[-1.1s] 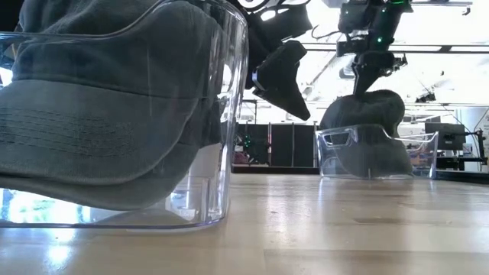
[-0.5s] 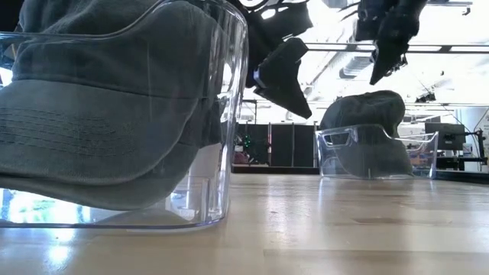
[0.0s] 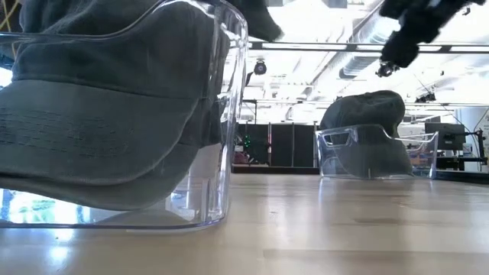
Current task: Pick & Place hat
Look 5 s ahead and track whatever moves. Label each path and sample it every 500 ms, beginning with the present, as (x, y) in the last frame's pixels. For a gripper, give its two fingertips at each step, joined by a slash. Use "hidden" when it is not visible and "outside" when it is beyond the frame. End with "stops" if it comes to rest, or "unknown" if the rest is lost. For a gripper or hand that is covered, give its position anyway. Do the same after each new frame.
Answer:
robot's left gripper: (282, 24)/(288, 20) (215, 43)/(217, 38) (161, 55)/(161, 55) (140, 69)/(140, 69) (127, 80)/(127, 80) (120, 74)/(120, 74) (116, 67)/(116, 67) (121, 57)/(121, 57) stops
robot's right gripper: (380, 58)/(377, 61) (405, 25)/(405, 26) (415, 25)/(415, 25) (382, 57)/(382, 57) (378, 76)/(378, 76) (385, 73)/(385, 73) (386, 74)/(386, 74) (386, 71)/(386, 71) (378, 78)/(378, 78) (375, 85)/(375, 85) (375, 86)/(375, 87)

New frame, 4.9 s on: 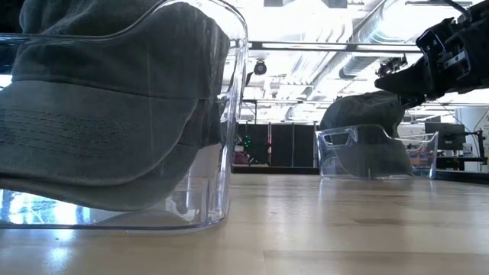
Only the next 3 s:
robot's right gripper: (375, 86)/(375, 87) (392, 64)/(391, 64) (389, 70)/(388, 70) stops

